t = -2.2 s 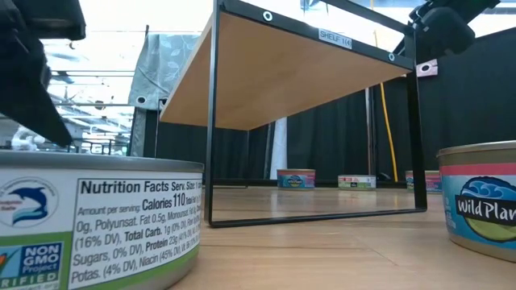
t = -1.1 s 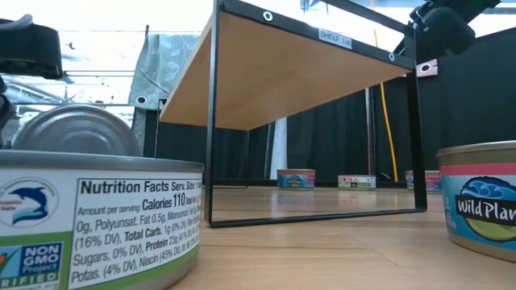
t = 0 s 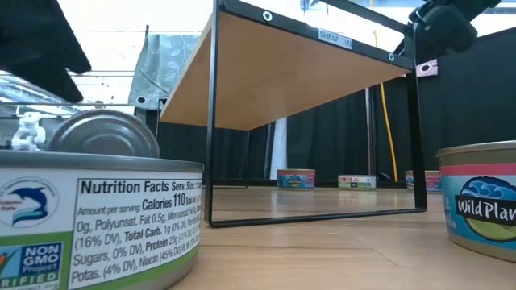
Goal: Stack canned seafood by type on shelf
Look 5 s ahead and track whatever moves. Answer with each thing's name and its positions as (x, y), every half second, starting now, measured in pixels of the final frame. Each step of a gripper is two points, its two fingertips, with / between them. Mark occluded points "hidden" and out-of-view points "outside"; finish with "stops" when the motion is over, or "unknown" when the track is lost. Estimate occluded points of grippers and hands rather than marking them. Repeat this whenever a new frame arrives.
green and white tuna can: (102, 161) (69, 161) (69, 155) (164, 79) (260, 3) hidden hidden hidden hidden hidden hidden
robot's left gripper: (83, 103)/(87, 78) (65, 143)/(66, 142) (77, 140)/(70, 139) outside (245, 12)/(243, 21) (253, 47)/(247, 63) (252, 16)/(245, 31) (245, 27)/(241, 41) (247, 32)/(242, 47) outside outside
robot's right gripper: (388, 74)/(386, 67) (388, 74)/(386, 66) (388, 74)/(386, 66) (388, 74)/(386, 66) (388, 74)/(386, 66) (388, 74)/(386, 66) (388, 74)/(386, 67) (387, 73)/(385, 67) (376, 67)/(376, 61) (371, 90)/(374, 86) (366, 122)/(366, 122)

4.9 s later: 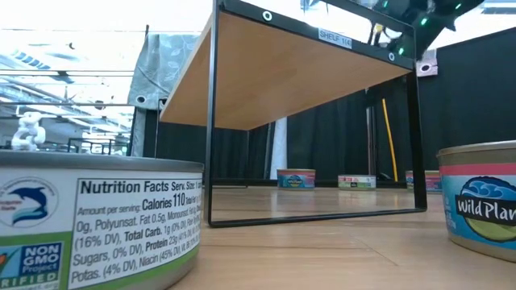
green and white tuna can: (356, 183) (354, 183) (354, 181) (366, 172) (371, 172) (372, 172) (373, 172) (377, 172) (381, 170) hidden hidden
blue and pink salmon can: (425, 181) (425, 181) (427, 181) (439, 181) (450, 181) stops
robot's right gripper: (363, 108)/(363, 108) (377, 171)/(377, 171) (374, 180)/(374, 180) (387, 186)/(387, 186) (403, 162)/(404, 162) (375, 139)/(360, 129) (374, 161)/(356, 152) (381, 168)/(363, 162) (384, 172)/(375, 170) (366, 140)/(361, 138) (356, 22)/(350, 37)

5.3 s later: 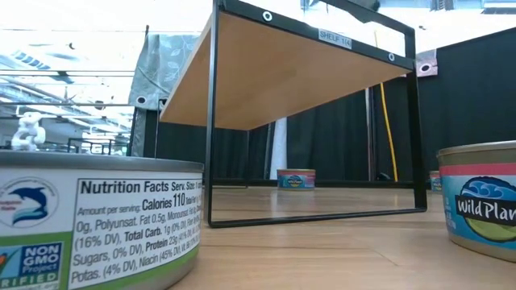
robot's left gripper: outside outside outside outside outside outside outside (106, 39)/(105, 42) (112, 92)/(112, 93) (84, 147)/(84, 147) (77, 169)/(77, 169)
robot's right gripper: outside outside outside/(245, 20) (243, 1)/(244, 23) (248, 11)/(250, 42) (250, 27)/(260, 66) (270, 31)/(280, 60) outside/(351, 5) outside/(376, 22) outside/(378, 15) outside/(378, 15)

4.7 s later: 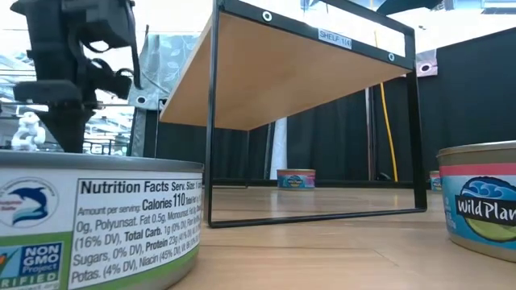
green and white tuna can: hidden hidden hidden (77, 159) hidden hidden hidden hidden (99, 161) (107, 163) (115, 164)
robot's left gripper: (77, 159)/(77, 159) (76, 169)/(76, 169) (75, 164)/(75, 164) (68, 173)/(68, 173) (61, 175)/(61, 175) (92, 166)/(92, 166) (102, 163)/(102, 163) (98, 174)/(98, 174) (78, 180)/(78, 180) (86, 135)/(86, 135) (121, 108)/(131, 105)

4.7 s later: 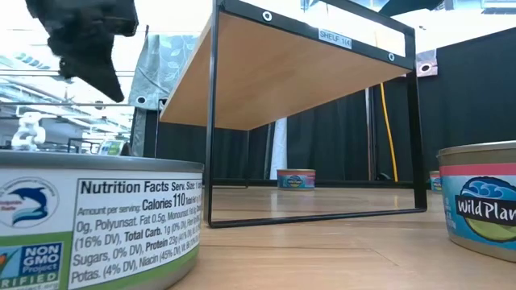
green and white tuna can: (112, 164) (118, 164) (112, 164) (104, 164) hidden hidden hidden hidden hidden hidden (283, 1)
robot's left gripper: (122, 102)/(122, 101) (105, 121)/(126, 118) (97, 139)/(132, 142) (101, 156)/(121, 161) (89, 107)/(97, 108) outside outside outside outside outside outside
robot's right gripper: outside/(380, 17) outside/(379, 17) outside/(380, 17) outside/(379, 17) outside/(368, 17) outside outside outside outside outside outside

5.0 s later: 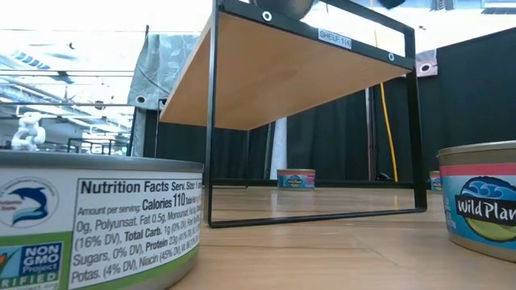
green and white tuna can: (283, 1) (281, 4) (279, 8) (277, 9) (276, 9) (274, 8) (272, 7) (272, 7) (272, 8) stops
robot's right gripper: outside (288, 13)/(282, 1) (282, 19)/(276, 11) (288, 7)/(283, 7) outside outside outside/(292, 4) outside outside/(294, 6) outside outside

